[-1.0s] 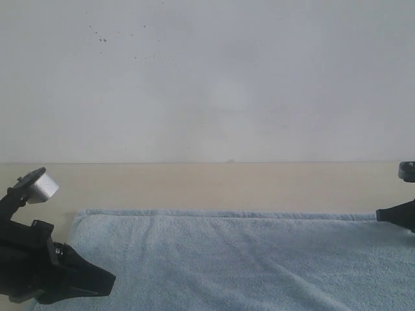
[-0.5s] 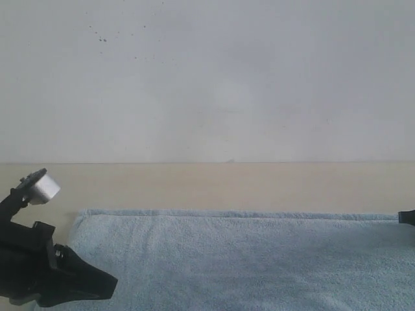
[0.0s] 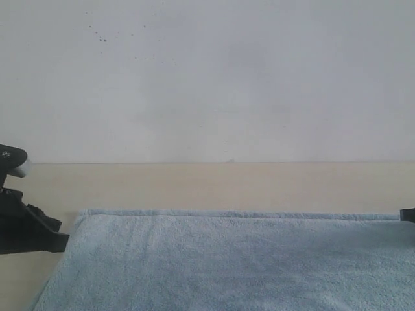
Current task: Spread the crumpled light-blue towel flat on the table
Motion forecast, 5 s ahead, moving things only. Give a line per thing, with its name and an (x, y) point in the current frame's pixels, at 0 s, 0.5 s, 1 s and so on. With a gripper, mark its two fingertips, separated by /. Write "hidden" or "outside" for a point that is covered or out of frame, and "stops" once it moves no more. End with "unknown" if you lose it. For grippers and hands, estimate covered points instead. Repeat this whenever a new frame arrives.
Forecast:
robot's left gripper: (57, 228)/(59, 229) (100, 228)/(102, 229) (118, 240)/(120, 240) (122, 240)/(124, 241) (121, 239)/(123, 239) (113, 239)/(115, 240) (106, 202)/(108, 203) (44, 186)/(47, 186) outside outside outside
robot's right gripper: outside outside outside outside outside outside outside (387, 145)/(388, 145) outside outside outside

